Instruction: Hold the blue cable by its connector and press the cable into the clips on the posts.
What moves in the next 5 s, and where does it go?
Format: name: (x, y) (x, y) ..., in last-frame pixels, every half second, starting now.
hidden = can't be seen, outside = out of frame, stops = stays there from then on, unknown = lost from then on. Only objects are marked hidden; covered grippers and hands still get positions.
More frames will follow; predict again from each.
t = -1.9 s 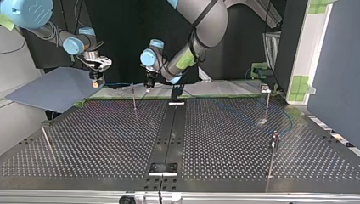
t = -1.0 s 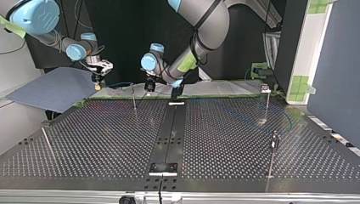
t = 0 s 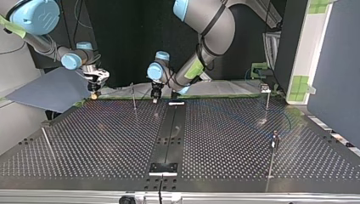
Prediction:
blue cable: (205, 105) (204, 104) (202, 102) (203, 98) (205, 95) (206, 90) (206, 86) stops
robot's left gripper: (155, 102) (158, 101) (158, 103) (155, 105) (153, 101) (149, 96) (143, 87) (140, 84) (134, 83) stops
robot's right gripper: (97, 95) (95, 100) (95, 101) (98, 99) (100, 99) (102, 99) (103, 98) stops

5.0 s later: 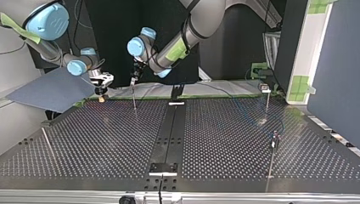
robot's left gripper: (135, 82) (136, 81) (137, 81) (134, 81) (134, 84) (140, 88) (144, 84) (150, 80) (159, 71) (167, 66) (174, 56)

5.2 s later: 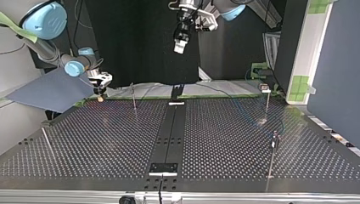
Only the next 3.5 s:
blue cable: (206, 86) (203, 88) (202, 91) stops
robot's left gripper: (179, 52) (188, 38) (198, 26) (200, 23) stops
robot's right gripper: (104, 97) (96, 100) (92, 100) stops

